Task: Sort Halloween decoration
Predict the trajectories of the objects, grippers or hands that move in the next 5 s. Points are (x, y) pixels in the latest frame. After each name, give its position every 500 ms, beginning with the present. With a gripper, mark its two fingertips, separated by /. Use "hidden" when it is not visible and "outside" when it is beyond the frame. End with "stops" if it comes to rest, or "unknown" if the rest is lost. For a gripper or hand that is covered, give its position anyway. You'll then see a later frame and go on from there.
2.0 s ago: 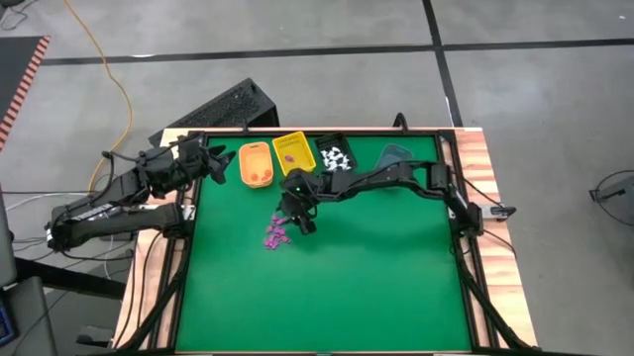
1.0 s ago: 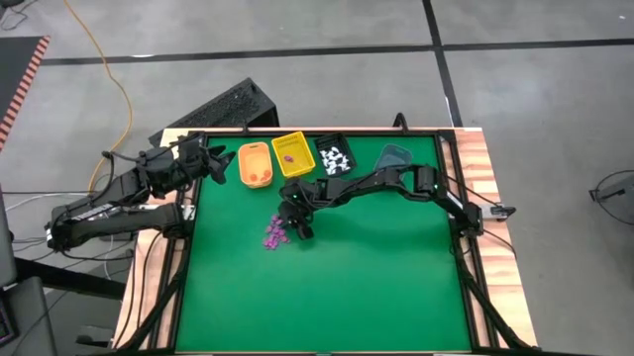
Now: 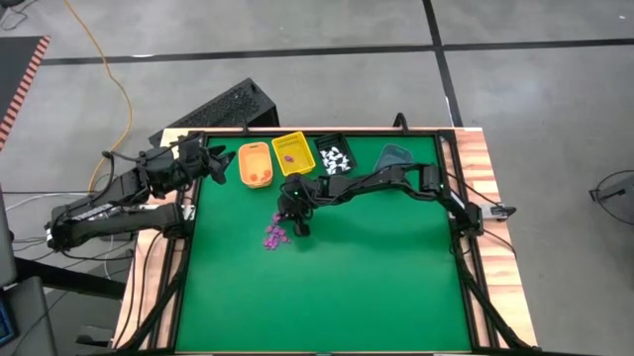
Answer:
purple Halloween trinket: (278, 217) (274, 215) (265, 182) (287, 151) (299, 147) (300, 159) (300, 163) (300, 163) (303, 166) hidden hidden
robot's right gripper: (279, 220)/(279, 219) (276, 217)/(276, 215) (265, 184)/(265, 183) (281, 141)/(282, 140) (299, 152)/(299, 151) (299, 160)/(300, 159) (299, 164)/(300, 163) (299, 165)/(300, 162) (298, 167)/(301, 160) (277, 171)/(279, 162) (270, 213)/(268, 204)

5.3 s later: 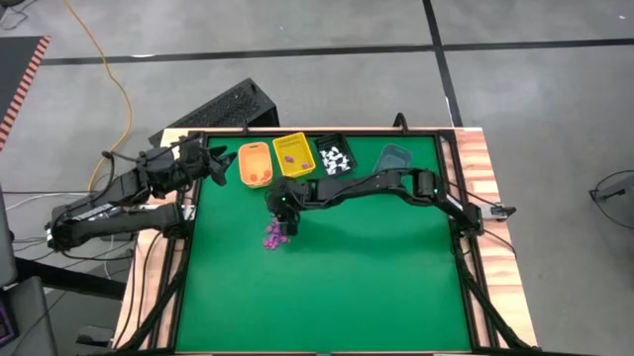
robot's right gripper: (272, 216)/(272, 206) (271, 214)/(275, 205) (272, 215)/(276, 206) (277, 222)/(282, 214) (281, 214)/(285, 206) (273, 203)/(276, 193) (325, 195)/(327, 188) (303, 209)/(305, 204) (281, 215)/(284, 208) (281, 219)/(288, 206) (279, 215)/(285, 202)

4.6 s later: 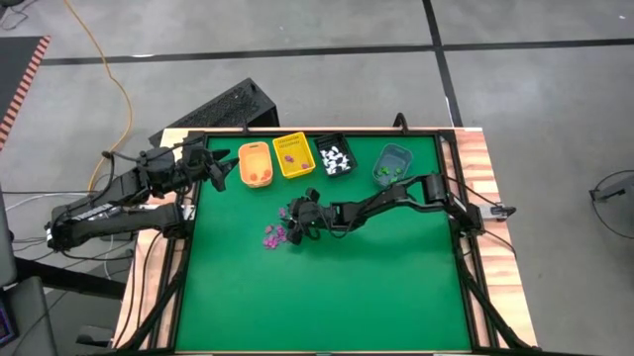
purple Halloween trinket: (282, 212) (282, 212) (282, 211) (274, 204) (265, 197) (262, 181) (280, 144) (292, 147) (291, 154) hidden hidden
robot's right gripper: (281, 218)/(287, 205) (280, 216)/(286, 204) (282, 215)/(288, 205) (284, 212)/(286, 209) (273, 212)/(274, 209) (260, 183)/(261, 180) (279, 147)/(281, 144) (292, 152)/(293, 150) (294, 154)/(298, 149) (284, 159)/(289, 151) (265, 172)/(270, 164)

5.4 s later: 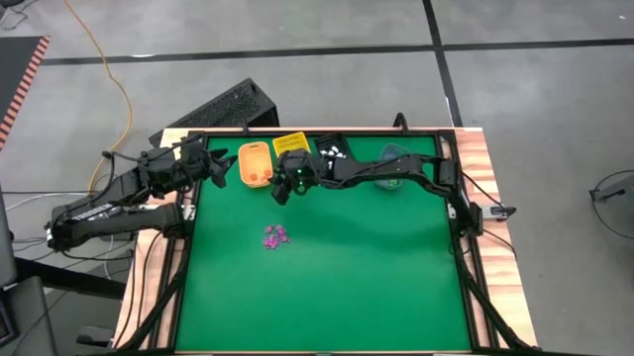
robot's left gripper: (229, 150)/(238, 155) (229, 150)/(238, 155) (228, 155)/(237, 161) (225, 158)/(235, 162) (238, 149)/(241, 158) (236, 144)/(239, 152) (238, 145)/(241, 149) (250, 152)/(255, 155) (248, 150)/(252, 158) (231, 154)/(233, 163) (236, 163)/(239, 169)
robot's right gripper: (269, 180)/(274, 172) (271, 206)/(275, 198) (270, 235)/(270, 225) (295, 226)/(293, 215) (322, 213)/(321, 203) (331, 207)/(330, 196) (319, 206)/(319, 195) (319, 203)/(319, 193) (306, 214)/(306, 205) (286, 228)/(283, 219) (286, 226)/(285, 216)

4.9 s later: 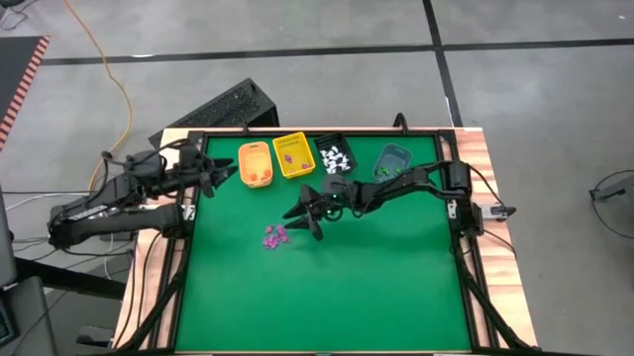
purple Halloween trinket: (279, 228) (279, 228) (279, 228) (279, 228) (279, 228) (276, 226) (275, 224) (273, 222) (272, 221) (272, 222) (266, 223)
robot's left gripper: (235, 160)/(238, 166) (233, 163)/(236, 173) (228, 170)/(231, 179) stops
robot's right gripper: (285, 225)/(283, 217) (285, 222)/(284, 212) (281, 227)/(279, 216) (279, 234)/(277, 224) (279, 236)/(277, 226) (281, 232)/(279, 222) (276, 226)/(274, 218) (277, 224)/(276, 216) (275, 215)/(275, 208) (272, 218)/(272, 210) (266, 228)/(266, 221)

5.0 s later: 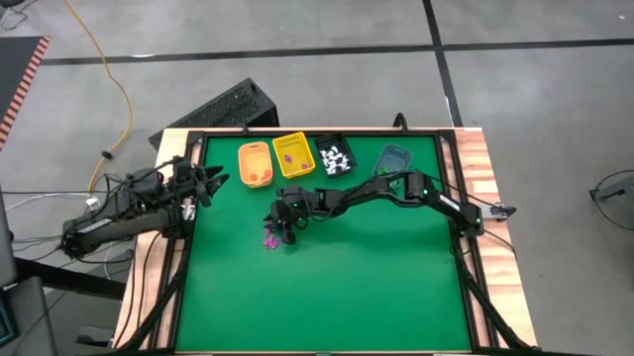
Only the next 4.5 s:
purple Halloween trinket: (267, 230) (270, 224) (272, 218) (274, 183) (279, 154) (294, 147) (293, 153) (293, 169) stops
robot's right gripper: (266, 228)/(266, 221) (269, 217)/(269, 212) (269, 214)/(269, 213) (263, 186)/(264, 185) (277, 151)/(277, 150) (293, 144)/(293, 144) (291, 149)/(292, 148) (286, 156)/(288, 150) (268, 195)/(266, 187) (277, 223)/(273, 215)

